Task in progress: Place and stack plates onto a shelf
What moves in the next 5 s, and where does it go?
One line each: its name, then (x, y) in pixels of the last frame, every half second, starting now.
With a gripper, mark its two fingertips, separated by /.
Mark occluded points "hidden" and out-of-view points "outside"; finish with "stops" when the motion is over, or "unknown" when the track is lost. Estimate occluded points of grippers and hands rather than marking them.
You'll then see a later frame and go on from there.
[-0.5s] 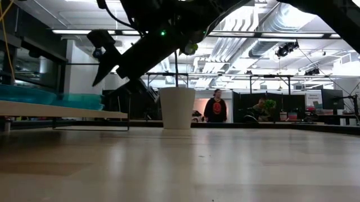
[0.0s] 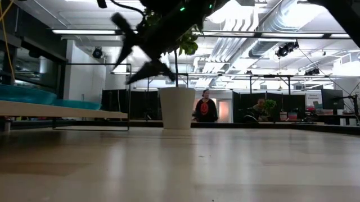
robot's left gripper: outside outside outside outside outside (101, 6)/(101, 6) (101, 29)/(101, 29) (99, 71)/(99, 71) stops
robot's right gripper: (109, 73)/(122, 84) (232, 77)/(237, 81) (273, 28)/(274, 44) outside/(265, 7) outside/(264, 7) outside/(265, 11) outside/(265, 11) outside/(266, 10) outside/(267, 9) outside/(280, 13) outside

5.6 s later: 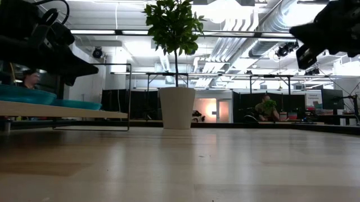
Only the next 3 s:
robot's right gripper: (291, 29)/(291, 29) (291, 46)/(291, 46) stops

